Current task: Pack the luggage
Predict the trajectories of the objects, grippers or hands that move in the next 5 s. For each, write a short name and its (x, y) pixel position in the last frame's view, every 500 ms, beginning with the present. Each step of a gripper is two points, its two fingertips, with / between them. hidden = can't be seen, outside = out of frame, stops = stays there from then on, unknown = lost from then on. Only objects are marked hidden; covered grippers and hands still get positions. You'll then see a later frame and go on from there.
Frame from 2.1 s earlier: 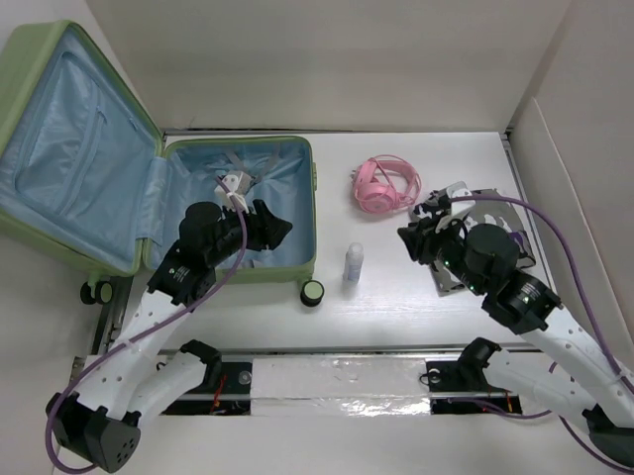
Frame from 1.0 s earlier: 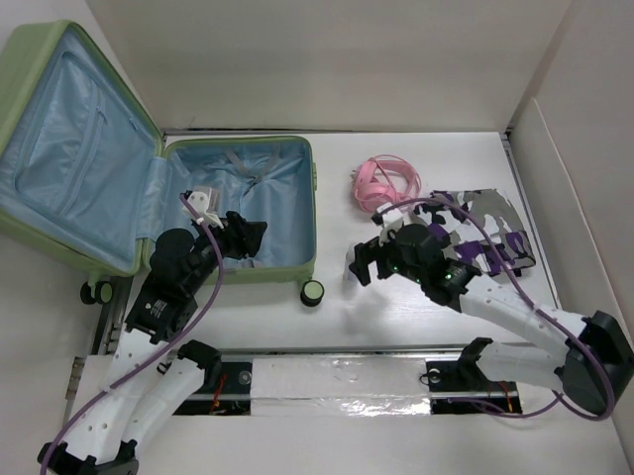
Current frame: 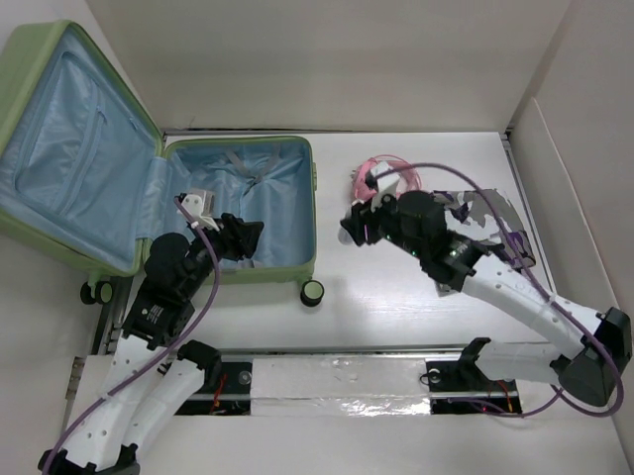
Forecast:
small white bottle: (349, 227) (263, 218) (249, 228) stops
pink headphones: (385, 185) (385, 185) (385, 185) (385, 185) (385, 185) (385, 185) (385, 185) (384, 181) (361, 163) (282, 154) (248, 200)
robot's left gripper: (243, 218)/(261, 221) (226, 217)/(245, 219) (225, 217)/(245, 219) (227, 216)/(246, 218) (228, 216)/(247, 218) (230, 217)/(249, 219) (230, 218)/(249, 220) (231, 218)/(250, 221) (231, 218)/(250, 221) (222, 218)/(242, 221) (215, 212)/(238, 210)
robot's right gripper: (341, 221)/(356, 210) (254, 212)/(264, 199) (234, 240)/(243, 230) (233, 223)/(249, 209) (272, 185)/(272, 184) (376, 169)/(405, 163) (359, 165)/(388, 161) (355, 177)/(373, 176) (336, 170)/(347, 166) (230, 175)/(238, 167) (221, 215)/(238, 200)

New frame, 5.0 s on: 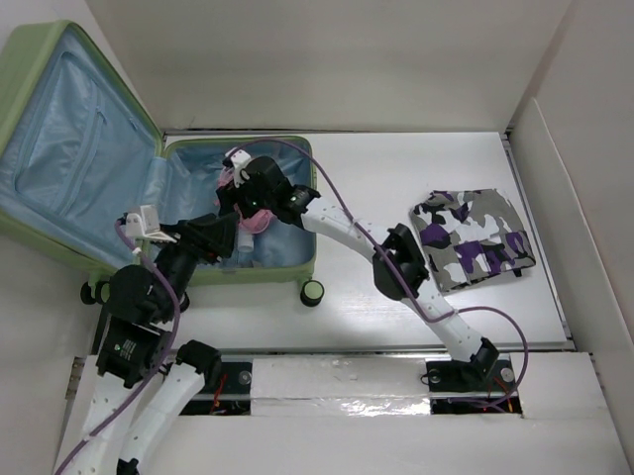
folded purple camouflage garment: (473, 238) (473, 238) (473, 238) (469, 238) (452, 238) (433, 249) (448, 239) (447, 239) (449, 238) (455, 236) (418, 224)
robot's left gripper: (215, 212)/(237, 210) (209, 187)/(226, 187) (281, 192)/(283, 192) (397, 237)/(419, 241) (386, 246)/(413, 251) (381, 256)/(407, 260) (380, 228)/(405, 227) (381, 248)/(407, 247) (395, 248)/(418, 242) (409, 239)/(412, 238) (378, 221)/(381, 221)
robot's right gripper: (221, 215)/(238, 200) (261, 187)/(287, 168) (424, 184)/(425, 184) (499, 216)/(519, 239) (479, 201)/(494, 220) (454, 204)/(469, 222) (450, 191)/(473, 201) (445, 199)/(471, 202) (432, 203)/(460, 200) (430, 210)/(458, 203) (426, 209)/(453, 202)

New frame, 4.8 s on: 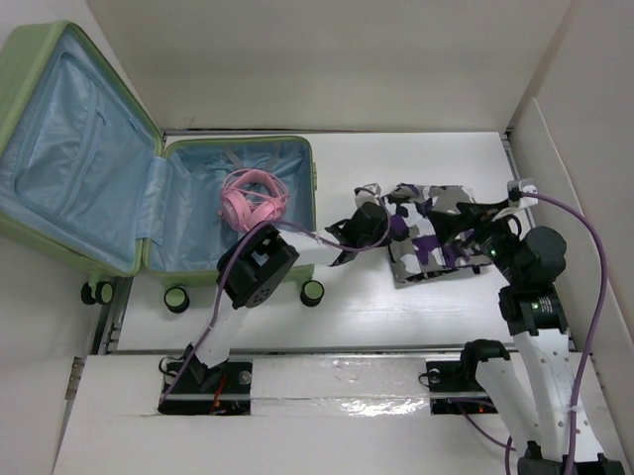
green hard-shell suitcase: (158, 166) (158, 166) (158, 166) (158, 166) (158, 166) (158, 166) (158, 166) (165, 164) (177, 161) (219, 176) (244, 186)
folded purple camouflage garment: (439, 233) (387, 211) (309, 185) (270, 188) (239, 190) (239, 190) (239, 190) (239, 189) (240, 188) hidden hidden
robot's left gripper: (390, 232)/(393, 232) (368, 207)/(372, 207) (257, 180)/(261, 179) (189, 195)/(192, 192) (162, 197)/(174, 185) (108, 249)/(111, 242) (77, 270)/(85, 248) (73, 251)/(75, 246) (128, 231)/(133, 227) (230, 212)/(257, 218) (219, 191)/(242, 190)
robot's right gripper: (429, 210)/(456, 203) (426, 208)/(453, 201) (424, 210)/(452, 201) (419, 214)/(448, 204) (409, 216)/(412, 214) (386, 235)/(390, 232) (380, 245)/(386, 239) (377, 248)/(384, 242) (372, 248)/(379, 243) (370, 243)/(382, 235) (383, 228)/(384, 228)

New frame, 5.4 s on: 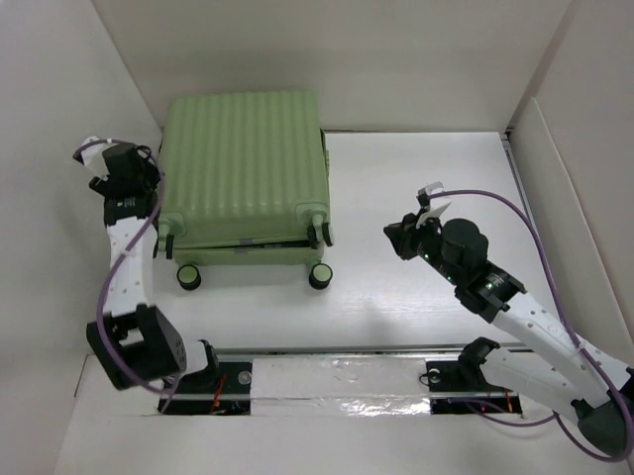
green hard-shell suitcase: (244, 186) (244, 186) (265, 190) (291, 195) (311, 200) (311, 200) (311, 200) (312, 203) (312, 205) (323, 190) (357, 185)
robot's left gripper: (130, 189)/(145, 171) (131, 205)/(145, 187) (146, 220)/(158, 202) (208, 225)/(221, 211) (201, 193)/(216, 175) (188, 102)/(207, 84) (217, 121)/(232, 107) (238, 144)/(251, 133) (206, 191)/(215, 177) (223, 223)/(235, 212) (248, 216)/(262, 206)
robot's right gripper: (386, 226)/(390, 224) (326, 227)/(352, 207) (314, 233)/(336, 219) (402, 219)/(424, 214) (429, 203)/(445, 201) (377, 261)/(378, 261) (373, 267)/(373, 267) (394, 227)/(395, 227) (396, 187)/(396, 187) (369, 152)/(397, 143) (439, 200)/(443, 200)

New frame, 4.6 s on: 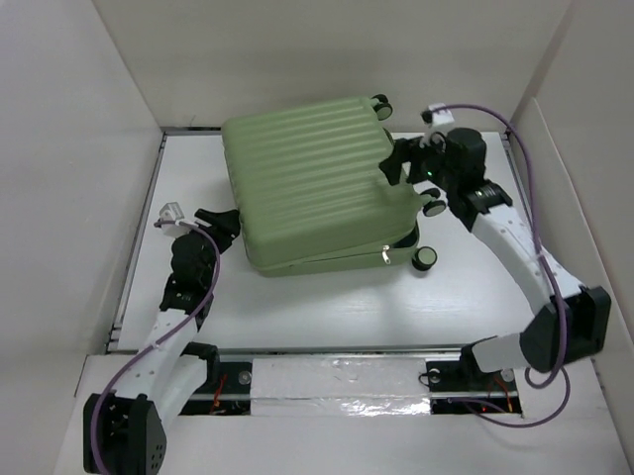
green hard-shell suitcase: (326, 186) (365, 185) (375, 185) (375, 185) (372, 186) (358, 188) (332, 208) (325, 218) (325, 219) (325, 219) (328, 211)
robot's left gripper: (224, 222)/(236, 211) (261, 211)/(276, 202) (230, 164)/(248, 144) (246, 122)/(268, 104) (257, 117)/(275, 100) (265, 141)/(279, 126) (230, 184)/(241, 164) (248, 145)/(263, 128) (248, 132)/(250, 131) (244, 169)/(245, 168) (245, 160)/(246, 159)
robot's right gripper: (383, 163)/(410, 156) (441, 202)/(452, 202) (462, 208)/(493, 218) (492, 186)/(518, 204) (509, 205)/(519, 217) (465, 182)/(478, 191) (420, 158)/(434, 161) (434, 162)/(455, 170) (420, 206)/(421, 205) (290, 304)/(291, 297) (280, 292)/(287, 282)

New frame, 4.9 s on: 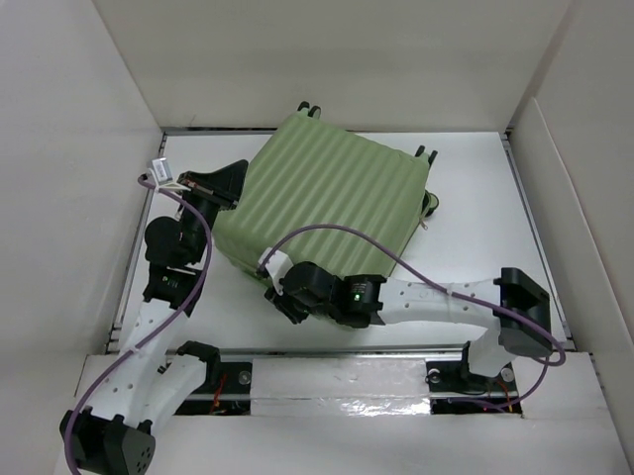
green hard-shell suitcase: (325, 219) (340, 180) (340, 180) (340, 180) (339, 180) stops
robot's left gripper: (243, 160)/(245, 159) (257, 167)/(259, 166) (330, 253)/(335, 254) (307, 260)/(321, 258) (314, 259)/(326, 258) (321, 262)/(332, 261) (333, 258)/(345, 259) (335, 254)/(346, 255) (329, 257)/(340, 257) stops
robot's right gripper: (279, 300)/(286, 290) (296, 244)/(308, 231) (388, 228)/(388, 228) (410, 243)/(417, 240) (400, 241)/(405, 237) (399, 241)/(399, 241) (390, 254)/(390, 254) (400, 254)/(412, 249) (391, 253)/(400, 245) (390, 243)/(395, 237) (389, 245)/(390, 244)

